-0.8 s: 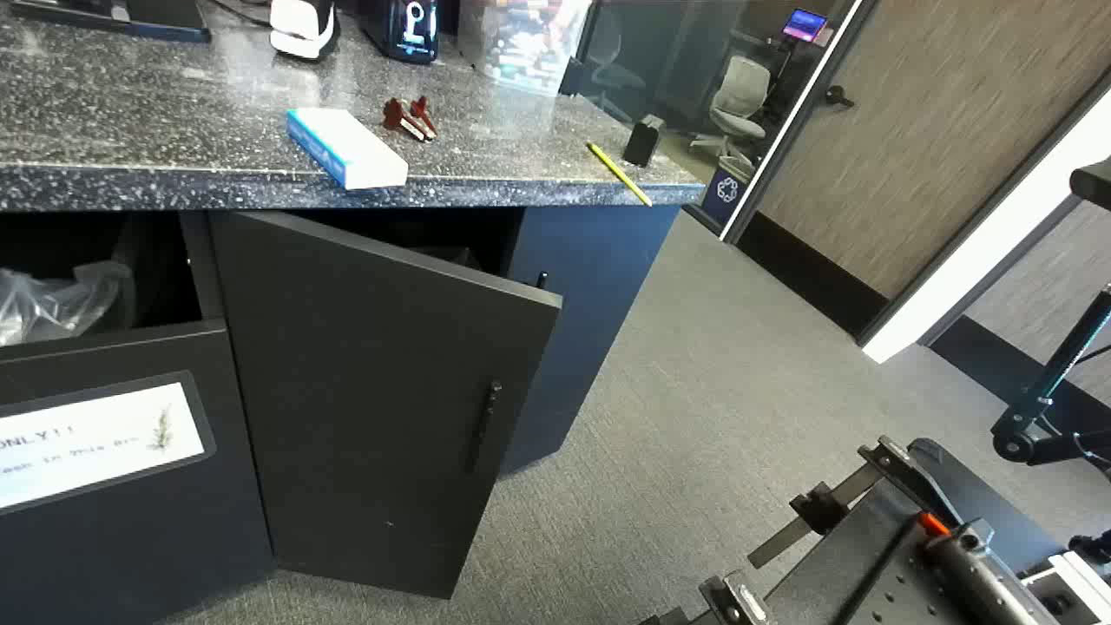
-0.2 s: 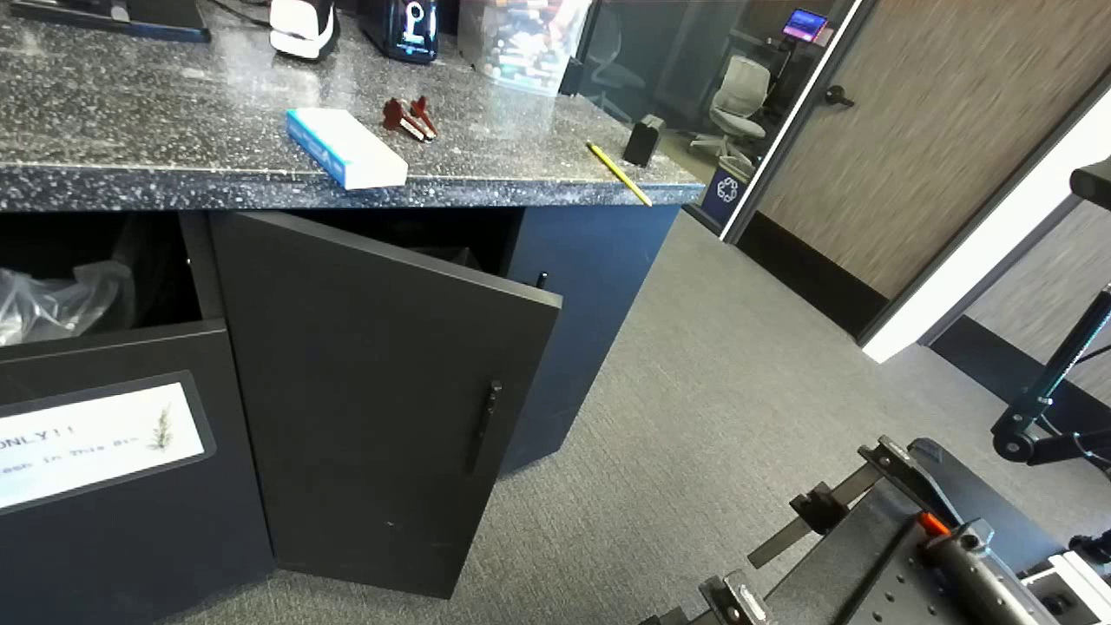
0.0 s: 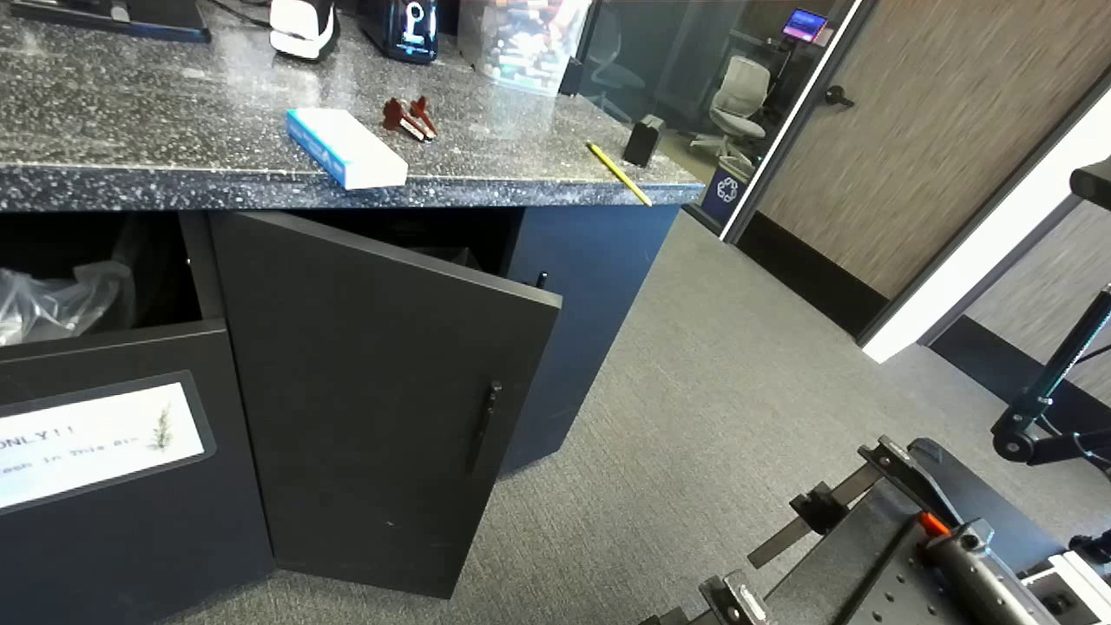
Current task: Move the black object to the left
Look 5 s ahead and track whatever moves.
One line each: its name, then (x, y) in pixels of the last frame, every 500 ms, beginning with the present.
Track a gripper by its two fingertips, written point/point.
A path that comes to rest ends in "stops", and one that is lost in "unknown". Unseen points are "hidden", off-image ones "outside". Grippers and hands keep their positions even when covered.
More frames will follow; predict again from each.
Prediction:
small black block: (642, 142) (642, 142) (642, 142) (642, 142) (642, 142) (642, 142) (642, 142) (642, 142) (640, 141) (624, 123) (538, 94)
gripper: outside outside (965, 98)/(892, 82) (830, 124)/(755, 112) (752, 128)/(687, 107) (710, 142)/(652, 120) (690, 145)/(635, 122) (680, 152)/(628, 128) (655, 151)/(629, 139) (636, 132)/(611, 121) (551, 103)/(521, 90)

